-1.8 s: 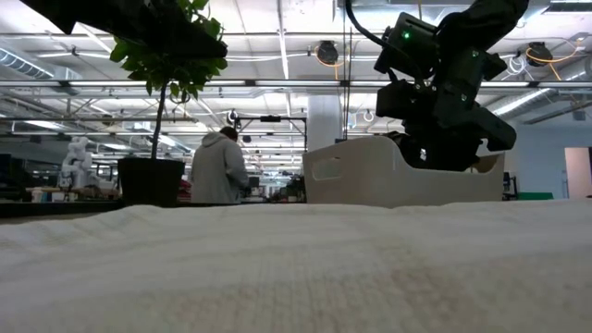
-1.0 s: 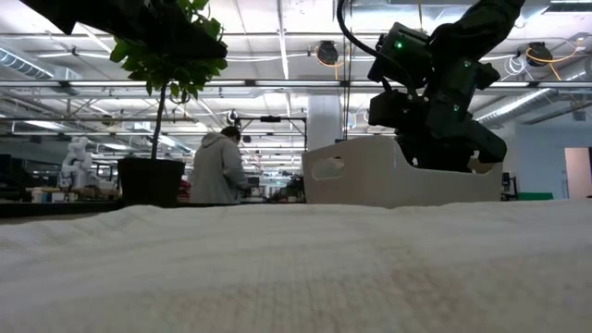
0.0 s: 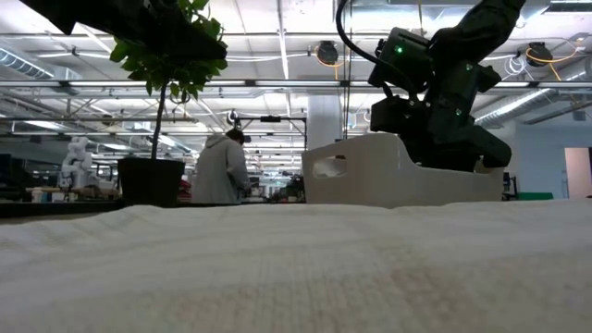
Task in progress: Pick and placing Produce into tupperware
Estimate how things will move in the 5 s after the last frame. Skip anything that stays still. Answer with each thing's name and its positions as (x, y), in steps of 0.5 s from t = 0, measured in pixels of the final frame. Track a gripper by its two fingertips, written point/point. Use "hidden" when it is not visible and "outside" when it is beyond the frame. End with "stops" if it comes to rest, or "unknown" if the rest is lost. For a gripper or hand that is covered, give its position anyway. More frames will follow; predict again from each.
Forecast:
beige plastic bin: (402, 174) (402, 175) (401, 177) (401, 177) (401, 177) (402, 177) (407, 177) (413, 177) stops
robot's left gripper: (228, 53)/(227, 52) (228, 53)/(227, 52) (228, 53)/(227, 52) (227, 54)/(226, 53) (227, 56)/(226, 54) (227, 56)/(226, 54) (227, 56)/(226, 54) (226, 57)/(226, 56) (228, 50)/(228, 48) (250, 86)/(250, 83) (257, 106)/(256, 103)
robot's right gripper: (427, 206)/(406, 203) (418, 192)/(399, 189) (405, 180)/(388, 177) (382, 127)/(373, 127) (379, 146)/(379, 145) (391, 164)/(391, 164) (409, 170)/(409, 170) (419, 167)/(419, 167) (419, 141)/(419, 141) (452, 130)/(452, 130) (490, 142)/(490, 142)

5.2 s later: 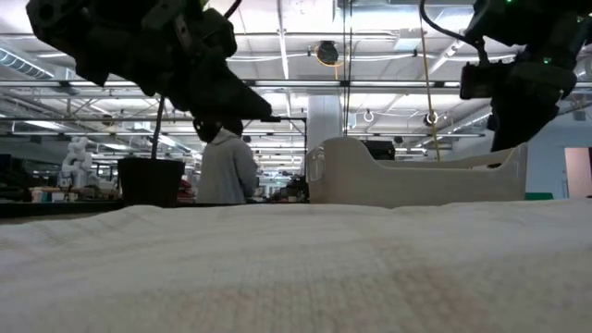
robot's left gripper: (269, 113)/(268, 110) (286, 154)/(286, 151) (289, 164)/(290, 162) (304, 161)/(304, 159) (304, 165)/(305, 163) (303, 170)/(303, 168) (302, 170)/(303, 169) (302, 169)/(303, 168) (297, 153)/(297, 152) (294, 149)/(294, 148) (279, 121)/(279, 120)
robot's right gripper: (488, 150)/(488, 150) (485, 152)/(485, 152) (485, 166)/(485, 166) (478, 166)/(478, 166) (473, 159)/(473, 159) (467, 169)/(467, 169) (466, 168)/(466, 168) (468, 163)/(468, 163) (468, 160)/(468, 160) (471, 165)/(471, 165) (465, 132)/(465, 132)

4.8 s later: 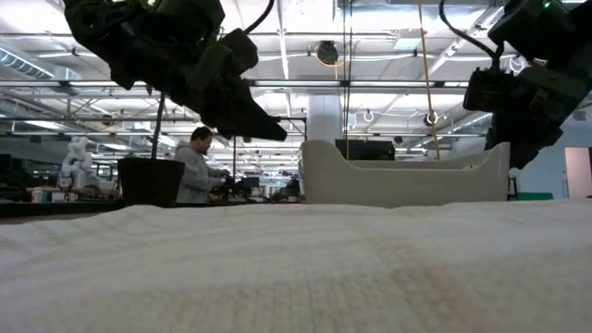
robot's left gripper: (288, 137)/(288, 136) (266, 83)/(266, 83) (219, 55)/(219, 54) (186, 56)/(185, 55) (166, 56)/(164, 56) (151, 57)/(148, 57) stops
robot's right gripper: (477, 161)/(477, 161) (459, 101)/(459, 101) (454, 79)/(454, 79) (458, 64)/(458, 64) (461, 59)/(461, 59) (462, 69)/(462, 69) (464, 66)/(464, 66) (465, 68)/(465, 68) (472, 61)/(472, 61) stops

